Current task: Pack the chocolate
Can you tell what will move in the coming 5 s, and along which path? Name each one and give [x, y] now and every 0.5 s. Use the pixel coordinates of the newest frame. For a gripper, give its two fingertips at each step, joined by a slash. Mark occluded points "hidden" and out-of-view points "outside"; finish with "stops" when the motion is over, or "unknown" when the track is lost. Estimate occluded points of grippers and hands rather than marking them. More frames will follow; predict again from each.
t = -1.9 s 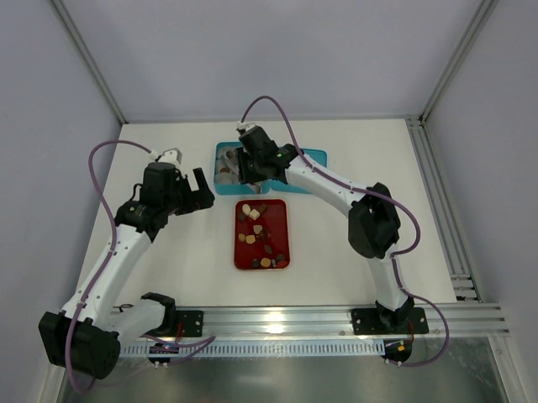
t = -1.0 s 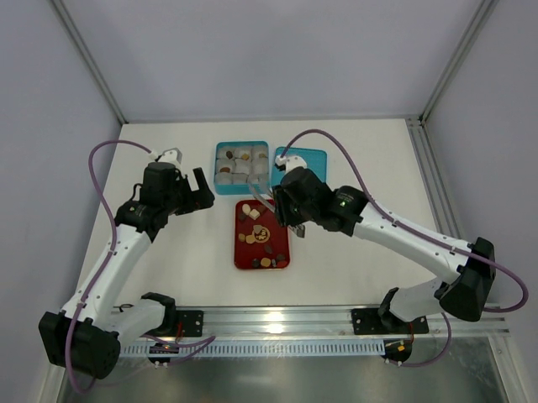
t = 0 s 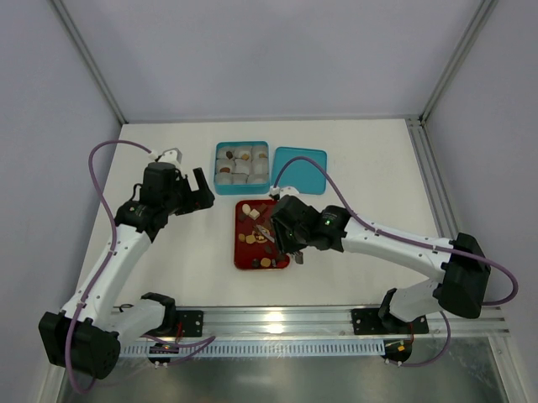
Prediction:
metal tongs: [278, 242] [278, 244] [277, 246] [277, 245] [280, 242] [279, 229] [273, 198] [260, 178] [252, 175] stops
tan square chocolate: [257, 228] [258, 228] [259, 227] [260, 226] [263, 227] [262, 213] [256, 179] [244, 163] [238, 162] stops
robot's right gripper: [277, 247]/[287, 243] [278, 249]/[287, 246] [276, 251]/[285, 247] [277, 251]/[285, 248] [280, 248]/[288, 245] [280, 243]/[288, 240] [277, 212]/[284, 210] [261, 181]/[269, 180] [253, 183]/[260, 182] stops

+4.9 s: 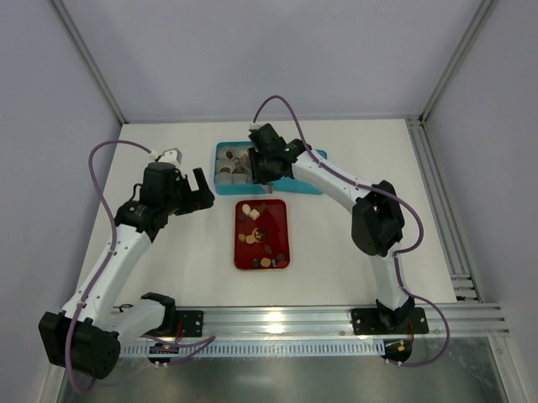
metal tongs: [254, 175] [254, 173] [256, 169] [266, 181] [275, 220] [271, 243] [272, 250] stops
robot's right gripper: [255, 181]/[263, 179] [254, 180]/[263, 178] [253, 177]/[263, 175] [271, 181]/[281, 179] [277, 236]/[287, 231] [272, 252]/[282, 248] stops

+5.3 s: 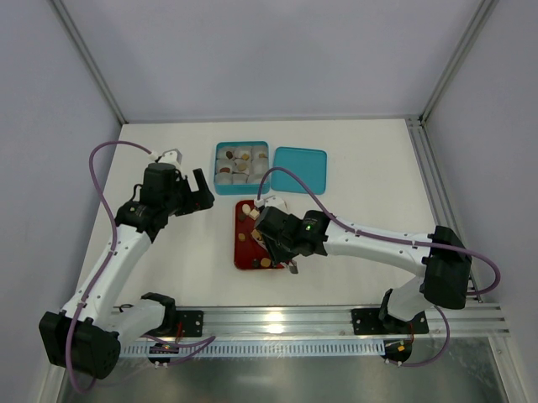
metal tongs: [274, 250] [276, 248] [278, 247] [277, 239] [276, 210] [275, 174] [268, 173] [268, 172] [268, 171] [268, 168] [268, 202]
caramel square chocolate: [256, 234] [258, 233] [260, 231] [258, 221] [258, 191] [261, 158] [258, 162] hidden hidden hidden [262, 170]
robot's right gripper: [273, 256]/[283, 252] [274, 255]/[282, 252] [276, 253]/[284, 249] [278, 248]/[286, 244] [277, 221]/[285, 218] [274, 180]/[282, 179] [265, 180]/[273, 179] [269, 179]/[277, 178] [268, 179]/[277, 178] [266, 177]/[276, 175] [273, 194]/[283, 191]

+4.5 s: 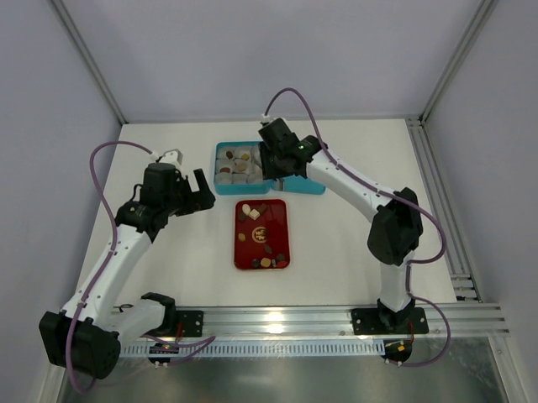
metal tongs: [267, 167] [269, 206] [271, 239] [266, 244] [263, 248] [261, 249] [261, 250] [261, 250] [265, 249] [271, 246] [274, 237]
caramel oval chocolate: [241, 238] [241, 238] [241, 238] [241, 238] [242, 237] [242, 236] [242, 235] [241, 234] [247, 232] [253, 230] [255, 220]
robot's right gripper: [266, 175]/[276, 173] [272, 203]/[282, 200] [272, 248]/[281, 244] [267, 254]/[276, 249] [264, 255]/[273, 250] [263, 257]/[272, 253] [263, 258]/[271, 253] [262, 258]/[271, 253] [264, 257]/[271, 253] [271, 248]/[278, 245] [274, 245]/[281, 242]

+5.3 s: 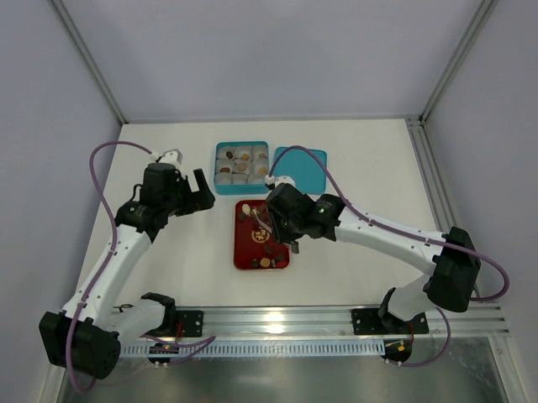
metal tongs: [275, 229] [262, 200] [243, 185] [241, 186] [240, 185] [242, 180] [268, 165] [336, 162] [364, 175] [362, 181] [362, 183]
caramel oval chocolate: [256, 212] [243, 185] [225, 173] [224, 177] stops
robot's right gripper: [275, 235]/[282, 233] [263, 194]/[270, 193] [244, 190]/[250, 188] [242, 193]/[248, 191] [241, 193]/[248, 191] [239, 188]/[247, 186] [257, 177]/[265, 176] [345, 170]/[353, 172] [359, 180]/[366, 183] [356, 188]/[366, 191] [353, 191]/[367, 195]

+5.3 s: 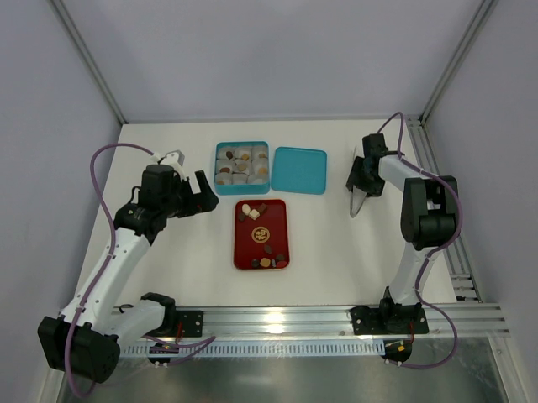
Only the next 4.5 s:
robot's left gripper: [189, 205]/[217, 199] [189, 205]/[217, 199] [189, 205]/[217, 199] [189, 205]/[217, 199] [198, 203]/[225, 198] [203, 198]/[228, 193] [205, 196]/[230, 190] [209, 196]/[234, 190] [223, 190]/[246, 184] [248, 175]/[270, 169]
robot's right gripper: [352, 190]/[368, 196] [350, 192]/[372, 199] [353, 191]/[377, 199] [333, 164]/[348, 168] [327, 177]/[338, 179] [326, 175]/[336, 177] [325, 173]/[335, 175] [320, 169]/[329, 171] [321, 175]/[326, 176] [323, 174]/[323, 174]

